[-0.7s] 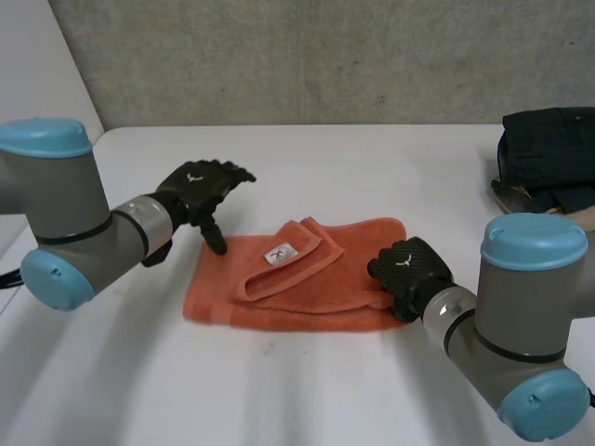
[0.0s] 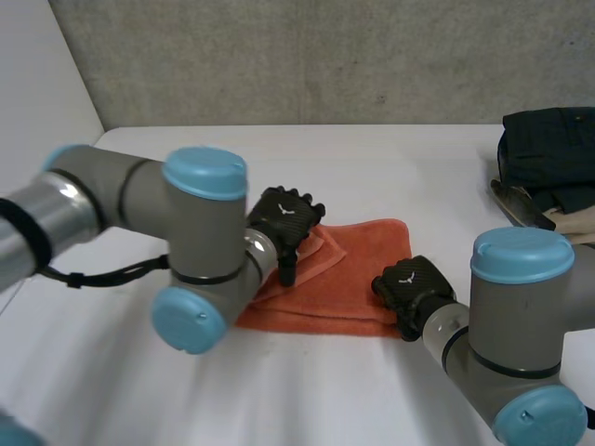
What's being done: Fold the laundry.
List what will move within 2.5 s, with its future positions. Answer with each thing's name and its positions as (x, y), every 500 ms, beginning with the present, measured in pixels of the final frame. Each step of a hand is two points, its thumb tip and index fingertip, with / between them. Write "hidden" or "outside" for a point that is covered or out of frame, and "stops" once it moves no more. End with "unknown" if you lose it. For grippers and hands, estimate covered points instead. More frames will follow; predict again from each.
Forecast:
orange towel: (304, 280) (305, 280) (306, 280) (313, 287) (322, 296) (331, 305)
left black-gloved robot hand: (287, 282)/(322, 210) (282, 277)/(317, 204) (277, 271)/(312, 198) (256, 256)/(285, 179) (230, 238)/(252, 156) (205, 221)/(219, 134)
right black-gloved robot hand: (390, 317)/(376, 289) (393, 315)/(378, 288) (396, 313)/(380, 287) (372, 313)/(353, 282) (342, 314)/(320, 276) (311, 314)/(286, 269)

